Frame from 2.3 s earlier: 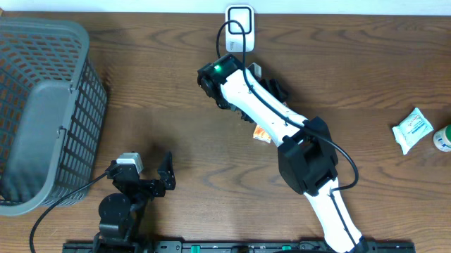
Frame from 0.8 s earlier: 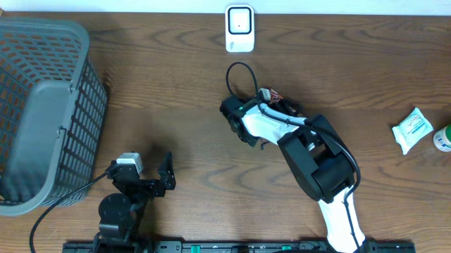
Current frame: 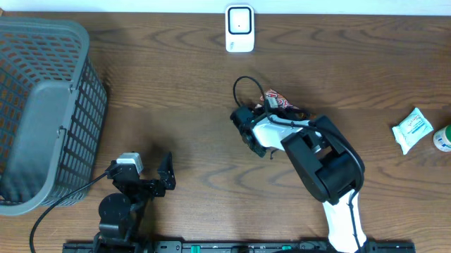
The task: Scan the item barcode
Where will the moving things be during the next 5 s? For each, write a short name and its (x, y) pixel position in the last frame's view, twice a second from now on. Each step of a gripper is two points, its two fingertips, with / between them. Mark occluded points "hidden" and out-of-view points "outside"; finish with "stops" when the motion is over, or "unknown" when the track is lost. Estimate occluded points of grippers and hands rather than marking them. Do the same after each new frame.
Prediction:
red candy bar: (286, 110) (270, 125) (254, 140) (242, 152) stops
robot's right gripper: (301, 124)/(307, 115) (305, 117)/(305, 117) (282, 143)/(282, 143) (251, 163)/(251, 163) (239, 168)/(259, 160) (248, 169)/(272, 152) (247, 168)/(268, 151) (243, 174)/(263, 155) (251, 173)/(265, 161) (262, 164)/(263, 164) (253, 164)/(253, 164)

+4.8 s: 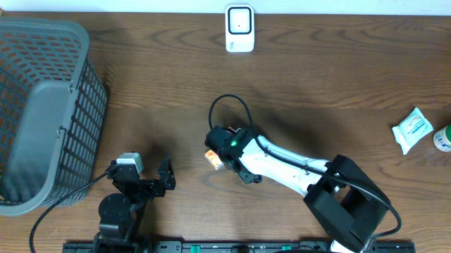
red candy bar: (242, 152) (242, 152) (242, 152) (242, 152) (240, 151) (240, 148) (234, 148) (226, 145) (227, 138) (243, 131) (260, 84)
small orange packet: (220, 154) (220, 154) (220, 154) (220, 154) (220, 154) (217, 160) (214, 166) stops
robot's right gripper: (261, 163)/(261, 163) (247, 173)/(247, 173) (229, 168)/(243, 157) (242, 167)/(258, 151) (251, 156)/(251, 155) (248, 171)/(248, 171) (239, 159)/(239, 159) (232, 158)/(232, 158) (234, 151)/(234, 151) (244, 147)/(244, 147) (265, 89)/(265, 89)

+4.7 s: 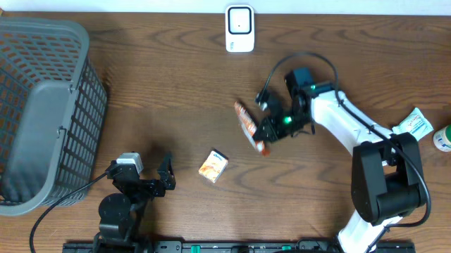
red candy bar: (252, 128) (266, 55) (263, 48) (260, 41) (279, 50) (334, 62) (405, 86) (416, 112) stops
pale teal wipes pack: (412, 130) (412, 130) (412, 130) (412, 130) (412, 130) (412, 130) (414, 131) (430, 141) (429, 148) stops
white bottle with green cap: (445, 138) (445, 138) (445, 138) (445, 138) (445, 138) (445, 138) (445, 138) hidden hidden (450, 147) (450, 147)
robot's right gripper: (255, 135)/(255, 135) (265, 63)/(265, 63) (250, 37)/(250, 37) (250, 45)/(250, 45) (278, 70)/(278, 70) (333, 68)/(333, 68) (404, 94)/(404, 94) (398, 104)/(429, 120) (379, 34)/(404, 57) (289, 25)/(310, 42) (210, 93)/(242, 87)

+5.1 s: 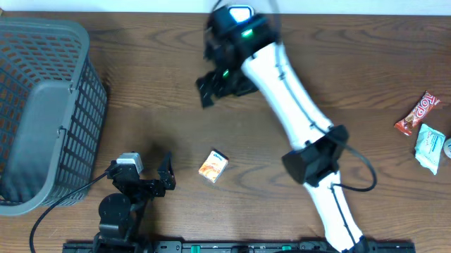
small orange packet: (214, 166) (214, 166) (214, 166) (214, 166) (224, 160) (243, 146) (248, 138) stops
robot's right gripper: (204, 106)/(236, 95) (212, 147)/(230, 139) (202, 157)/(202, 157) (189, 169)/(189, 169) (212, 177)/(212, 177) (254, 150)/(254, 150) (237, 139)/(267, 127) (244, 133)/(244, 133) (245, 146)/(247, 145) (223, 138)/(253, 124) (230, 144)/(257, 129)

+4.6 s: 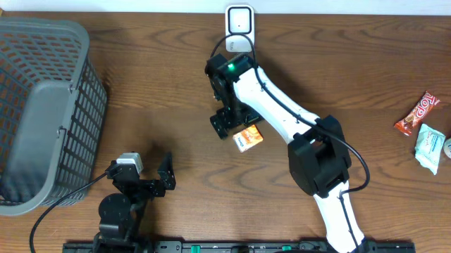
small orange packet: (248, 138) (248, 140) (247, 141) (252, 151) (248, 147) (245, 143) (244, 99) hidden (241, 12) (244, 15) hidden
robot's right gripper: (225, 138)/(254, 124) (232, 146)/(258, 131) (239, 148)/(256, 138) (242, 157)/(260, 153) (240, 157)/(258, 158) (234, 144)/(251, 145) (233, 69)/(249, 67) (232, 18)/(248, 14) (234, 17)/(248, 13) (243, 31)/(256, 28) (355, 60)/(373, 60)

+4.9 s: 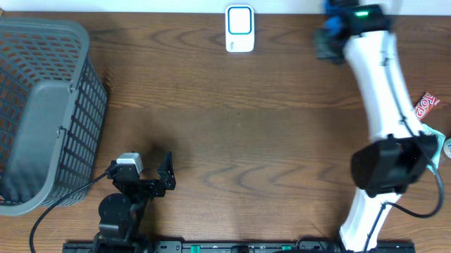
robot's right gripper: (325, 50)/(342, 48) (389, 98)/(406, 104) (383, 93)/(418, 106) (396, 77)/(445, 94) (412, 140)/outside (417, 186)/outside (389, 152)/(449, 156) (355, 136)/(401, 135) (341, 137)/(381, 138) (333, 141)/(369, 143) (332, 141)/(368, 143)

